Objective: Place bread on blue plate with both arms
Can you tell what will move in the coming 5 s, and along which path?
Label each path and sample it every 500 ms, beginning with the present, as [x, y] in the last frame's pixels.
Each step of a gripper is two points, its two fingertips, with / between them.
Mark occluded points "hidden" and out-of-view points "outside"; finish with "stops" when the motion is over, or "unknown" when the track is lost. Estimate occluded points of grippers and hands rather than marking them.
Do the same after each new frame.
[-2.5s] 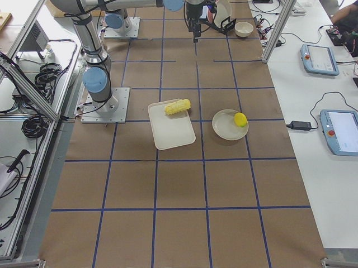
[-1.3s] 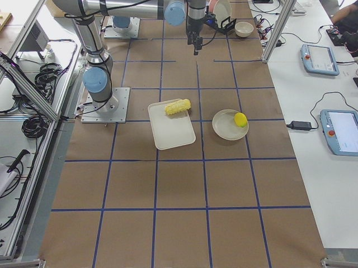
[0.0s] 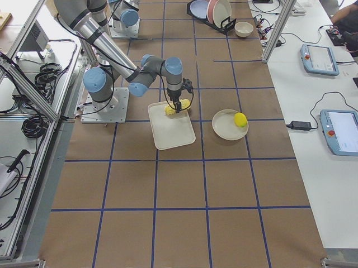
yellow ridged bread: [177, 107] [178, 106] [182, 84] [187, 60] [188, 48] [187, 43] [187, 42] [186, 43] [189, 44] [192, 45] [196, 46]
blue plate: [200, 9] [200, 9] [200, 9] [200, 9] [200, 9] [200, 9] [200, 17] [200, 30] [201, 40] [201, 48] [201, 57]
left gripper: [178, 112]/[176, 106] [177, 110]/[176, 105] [181, 87]/[180, 83] [185, 61]/[185, 58] [186, 49]/[187, 45] [185, 45]/[186, 41] [185, 44]/[185, 40] [185, 44]/[185, 41] [187, 45]/[188, 42] [191, 46]/[191, 43] [194, 47]/[195, 44]
right gripper: outside [204, 7]/[205, 5] [203, 8]/[204, 5] [203, 8]/[204, 6] [202, 8]/[203, 6] [202, 8]/[203, 6] [200, 14]/[202, 11] [199, 22]/[200, 20] [199, 29]/[200, 26] [199, 34]/[200, 32] [200, 40]/[200, 38]

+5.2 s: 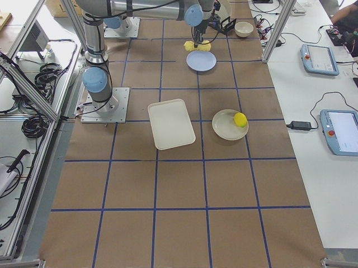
yellow ridged bread: [197, 46] [202, 51] [206, 55] [205, 61] stops
left gripper: [196, 47]/[196, 44] [200, 52]/[201, 49] [205, 57]/[205, 54] [209, 58]/[208, 54] [207, 55]/[206, 51] [204, 51]/[204, 47] [199, 49]/[199, 45] [190, 50]/[189, 46] [187, 50]/[186, 46] stops

